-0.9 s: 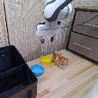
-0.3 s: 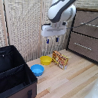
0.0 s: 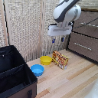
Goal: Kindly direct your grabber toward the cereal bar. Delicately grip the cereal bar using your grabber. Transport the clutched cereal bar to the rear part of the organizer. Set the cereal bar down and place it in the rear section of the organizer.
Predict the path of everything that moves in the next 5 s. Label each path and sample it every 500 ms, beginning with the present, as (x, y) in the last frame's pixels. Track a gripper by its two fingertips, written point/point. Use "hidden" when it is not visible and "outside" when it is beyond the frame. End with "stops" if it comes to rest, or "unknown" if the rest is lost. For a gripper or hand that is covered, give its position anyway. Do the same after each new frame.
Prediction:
yellow granola bar box: (60, 60) (60, 60) (60, 60) (60, 60) (60, 60) (61, 60) (62, 59) (63, 53) (63, 42) (63, 32) (61, 32)
gripper: (62, 41)/(54, 42) (67, 43)/(60, 44) (67, 46)/(60, 46) (66, 50)/(59, 51) (65, 55)/(58, 56) (65, 58)/(59, 59) (63, 58)/(61, 59) (65, 51)/(63, 52) (64, 40)/(62, 40) (64, 31)/(61, 31) (61, 31)/(58, 31)

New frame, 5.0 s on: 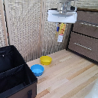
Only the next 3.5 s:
yellow granola bar box: (61, 32) (50, 35) (42, 34) (36, 32) (30, 28) (21, 26) (11, 32) (4, 46)
gripper: (61, 31)/(58, 31) (51, 34)/(49, 34) (42, 35)/(40, 35) (37, 31)/(35, 30) (33, 26)/(31, 25) (23, 24)/(20, 23) (8, 27)/(6, 26) (0, 42)/outside

